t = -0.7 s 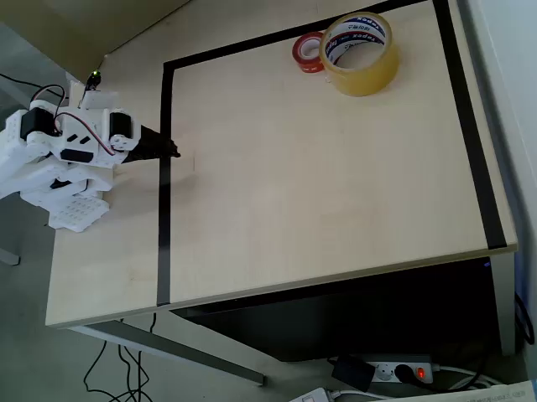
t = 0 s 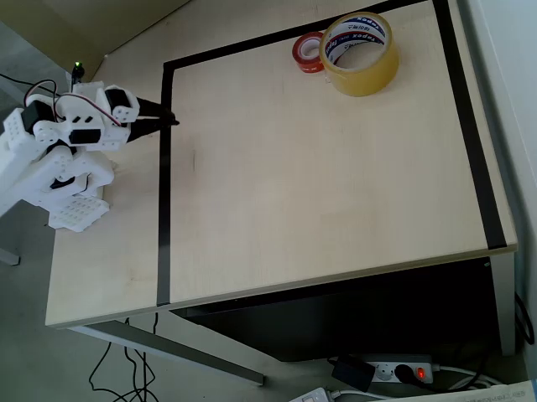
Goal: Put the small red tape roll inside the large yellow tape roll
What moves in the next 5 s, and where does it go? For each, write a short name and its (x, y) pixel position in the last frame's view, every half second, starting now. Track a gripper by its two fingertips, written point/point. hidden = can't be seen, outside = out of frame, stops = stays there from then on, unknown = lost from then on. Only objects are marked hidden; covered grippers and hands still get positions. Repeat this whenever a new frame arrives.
small red tape roll: (311, 52) (311, 52) (311, 52) (311, 52) (311, 52) (307, 56) (286, 72) (276, 79) (274, 80) (283, 61) (306, 12)
gripper: (175, 117)/(175, 117) (183, 98)/(183, 98) (238, 57)/(249, 40) (272, 52)/(286, 26) (285, 73)/(304, 45) (286, 90)/(307, 62) (259, 106)/(282, 83) (260, 96)/(267, 88) (263, 102)/(275, 88) (281, 80)/(285, 74) (306, 29)/(308, 21)

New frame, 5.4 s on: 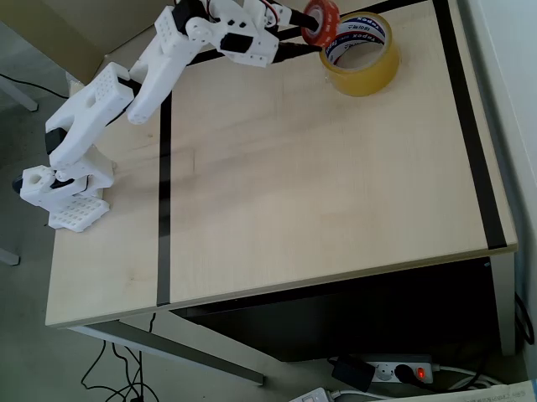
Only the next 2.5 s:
small red tape roll: (321, 23) (355, 49) (361, 61) stops
gripper: (321, 44)/(324, 35) (319, 55)/(326, 34) (263, 67)/(263, 67) (191, 44)/(191, 44) (171, 127)/(171, 127) (169, 148)/(169, 148)

